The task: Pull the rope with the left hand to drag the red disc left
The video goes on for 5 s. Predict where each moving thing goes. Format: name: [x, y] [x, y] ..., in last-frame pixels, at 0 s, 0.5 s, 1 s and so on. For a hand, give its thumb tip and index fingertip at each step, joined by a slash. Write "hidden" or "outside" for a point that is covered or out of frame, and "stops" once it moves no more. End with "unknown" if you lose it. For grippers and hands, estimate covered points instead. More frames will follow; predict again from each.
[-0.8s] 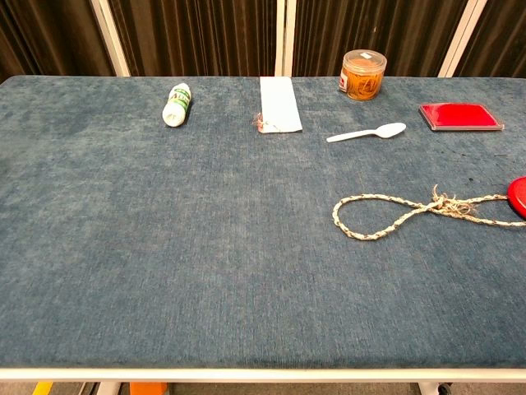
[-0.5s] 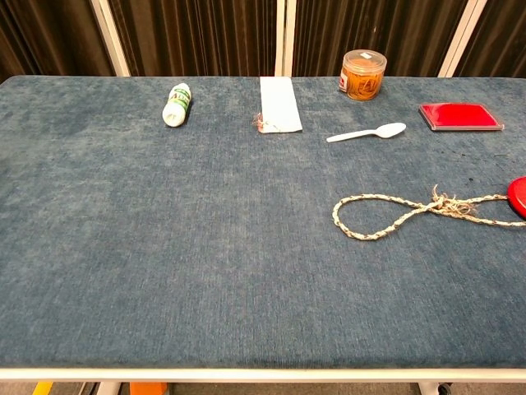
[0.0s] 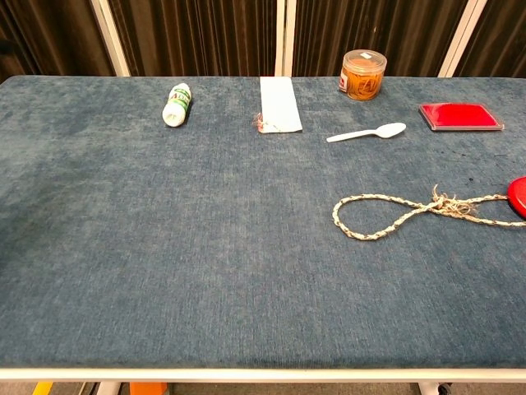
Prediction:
red disc: [522, 198] [522, 198] [522, 198] [522, 198] [522, 198] [517, 202] [481, 208] [400, 208] [245, 195] [97, 182] [74, 180]
knotted braided rope: [426, 212] [426, 212] [426, 212] [426, 212] [423, 211] [407, 212] [371, 214] [287, 186] [143, 157] [41, 159] [21, 141]
left robot hand: outside [198, 252]/[284, 153] [272, 276]/[352, 199] [285, 285]/[364, 214] [279, 276]/[354, 214] [264, 260]/[323, 217] [252, 235]/[292, 212] [178, 174]/[200, 160] outside outside outside

